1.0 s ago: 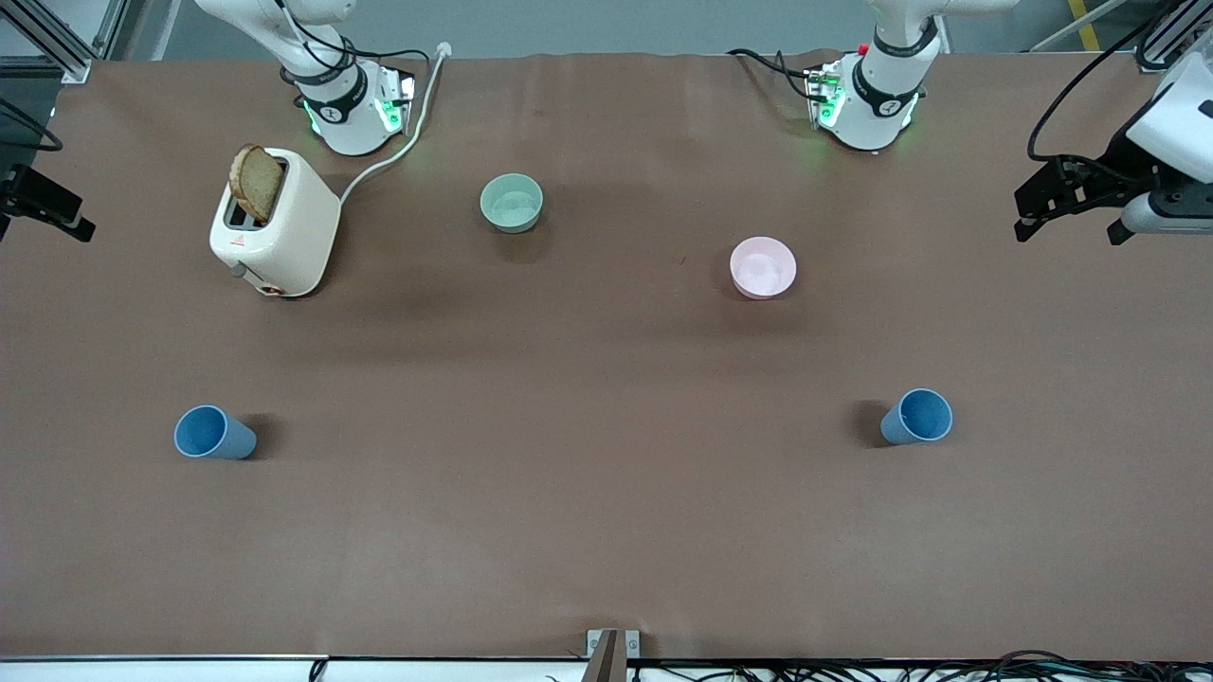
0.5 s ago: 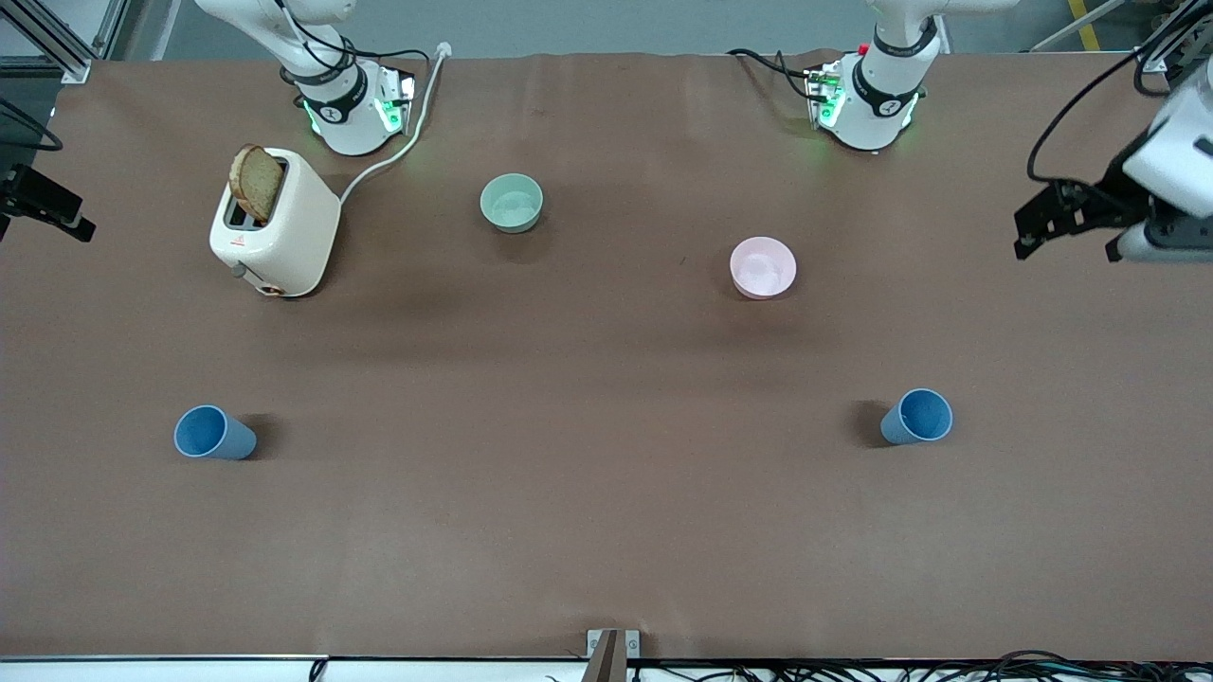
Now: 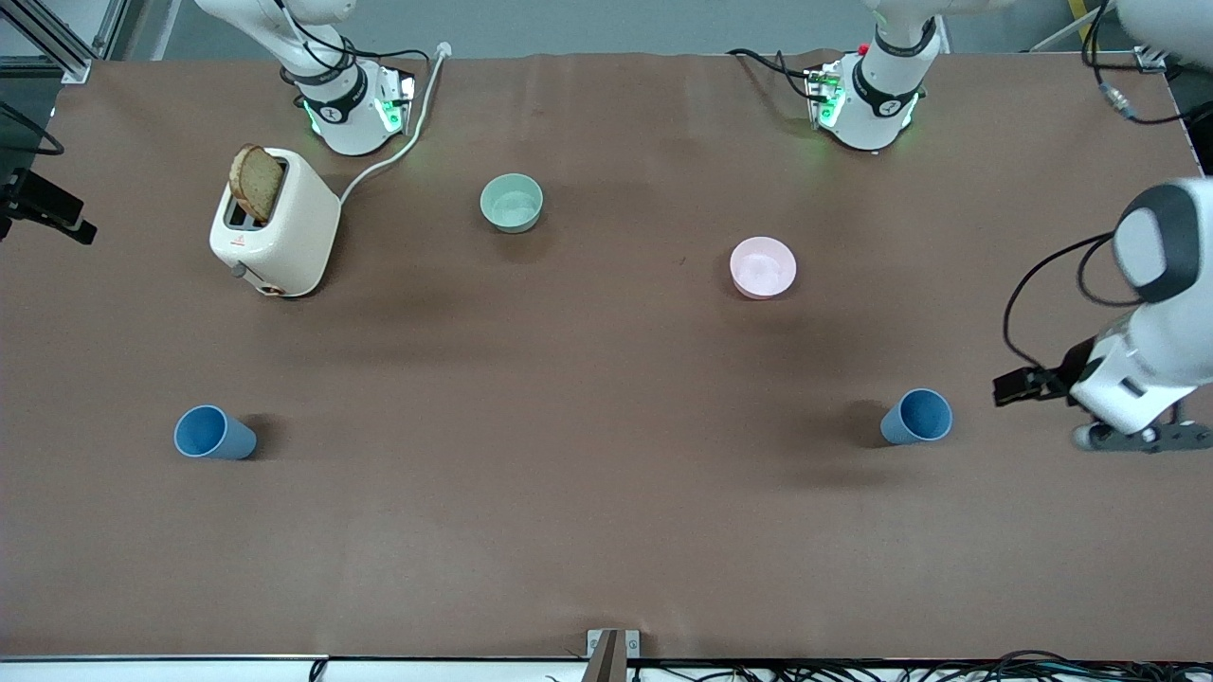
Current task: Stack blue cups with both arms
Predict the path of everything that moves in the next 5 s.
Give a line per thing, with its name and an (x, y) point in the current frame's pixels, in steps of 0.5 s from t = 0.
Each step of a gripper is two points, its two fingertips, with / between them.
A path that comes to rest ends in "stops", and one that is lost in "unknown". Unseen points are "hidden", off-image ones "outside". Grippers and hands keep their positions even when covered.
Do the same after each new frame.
blue cup: (917, 417) (916, 417) (885, 418) (853, 418) (695, 367) (620, 350) stops
blue cup: (214, 432) (214, 432) (214, 432) (214, 432) (214, 432) (214, 432) (222, 422) (230, 399) (318, 363) (425, 325) (513, 326)
robot's left gripper: (997, 401)/(1062, 400) (933, 413)/(983, 413) (927, 406)/(935, 406) (876, 417)/(879, 417) (708, 357)/(711, 357) (627, 339)/(631, 338) (654, 365)/(688, 350) (845, 341)/(917, 325) (1006, 269)/(1093, 271) (1046, 228)/(1137, 230) (1046, 227)/(1136, 229)
robot's right gripper: (10, 230)/(91, 237) (6, 230)/(85, 238) (4, 255)/(78, 267) (54, 360)/(117, 368) (120, 402)/(172, 408) (156, 416)/(200, 421) (198, 418)/(205, 420) (209, 401)/(211, 402) (266, 354)/(268, 355) (409, 321)/(412, 322) (495, 321)/(498, 322)

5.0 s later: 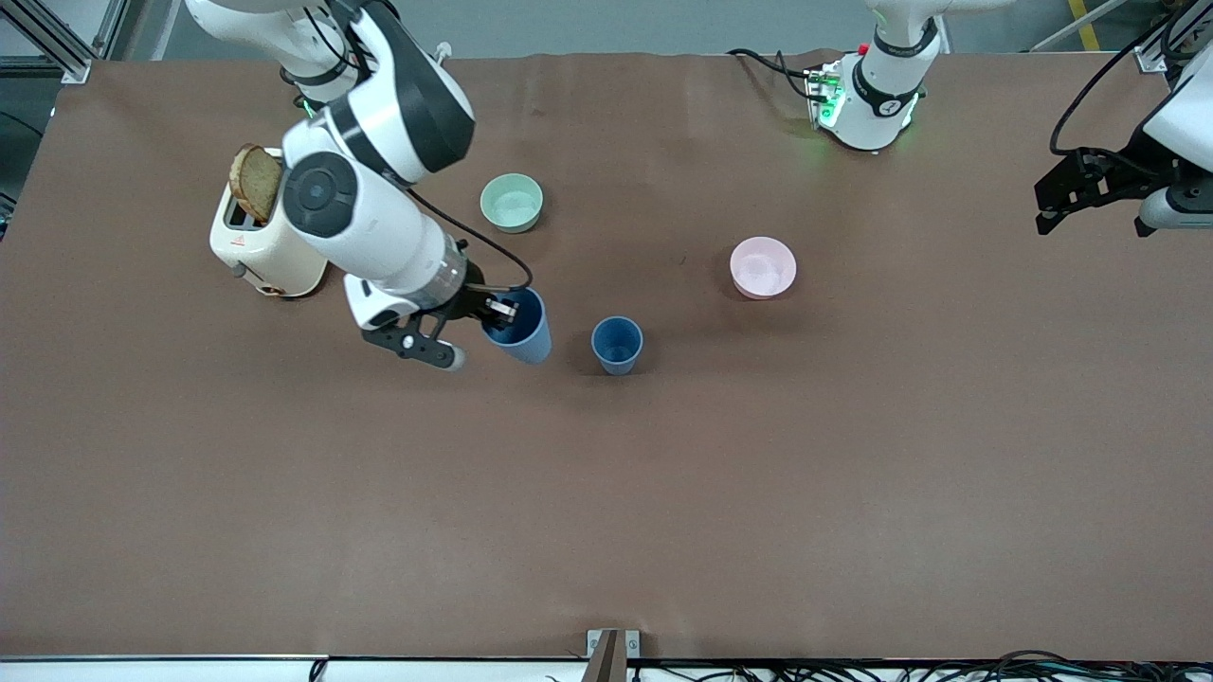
blue cup: (517, 326) (561, 330) (564, 330) (565, 330) (576, 332) (596, 326) (609, 328) (617, 338) stops
robot's left gripper: (1045, 227)/(1135, 229) (1033, 231)/(1120, 235) (1027, 224)/(1113, 228) (1022, 222)/(1109, 226) (1020, 228)/(1106, 233) stops
robot's right gripper: (498, 322)/(501, 322) (544, 327)/(546, 328) (547, 328)/(549, 329) (547, 328)/(549, 329) (555, 332)/(557, 333) (578, 322)/(580, 323) (591, 323)/(593, 323) (581, 321)/(601, 328) (476, 334)/(531, 354) (236, 320)/(300, 346) (60, 263)/(129, 285)

